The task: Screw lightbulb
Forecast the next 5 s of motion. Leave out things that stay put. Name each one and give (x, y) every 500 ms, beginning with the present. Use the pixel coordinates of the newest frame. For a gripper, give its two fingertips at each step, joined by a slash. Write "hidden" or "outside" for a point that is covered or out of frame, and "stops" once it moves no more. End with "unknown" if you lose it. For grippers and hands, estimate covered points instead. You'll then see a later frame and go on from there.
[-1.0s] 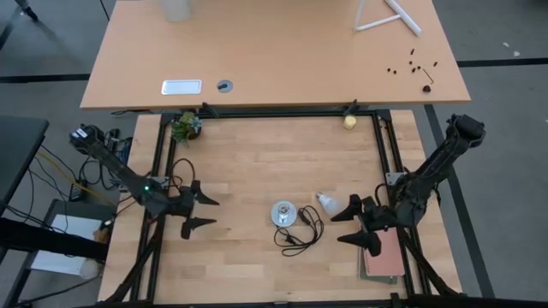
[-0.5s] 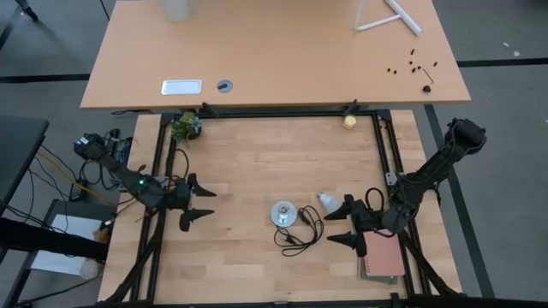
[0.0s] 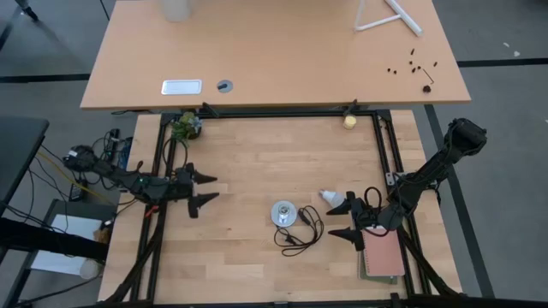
robot's left gripper: (217, 181)/(219, 195) (217, 178)/(219, 192) (217, 178)/(219, 192) (217, 178)/(219, 192) (217, 178)/(219, 192) (217, 178)/(219, 192) (217, 178)/(219, 192) (217, 178)/(219, 192) (217, 178)/(219, 192) (217, 178)/(219, 192) (214, 170)/(216, 183)
robot's right gripper: (327, 232)/(326, 213) (330, 230)/(329, 211) (333, 226)/(333, 207) (337, 224)/(334, 204) (344, 214)/(339, 192) (348, 205)/(341, 183) (347, 198)/(341, 178) stops

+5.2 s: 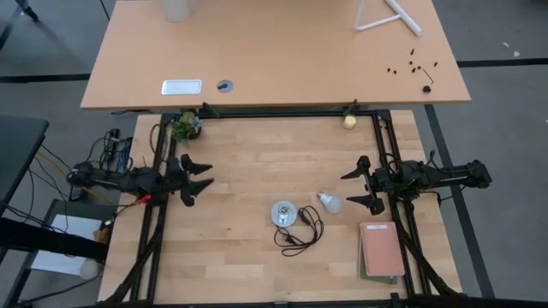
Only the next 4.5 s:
robot's left gripper: (211, 166)/(213, 178) (215, 186)/(210, 203) stops

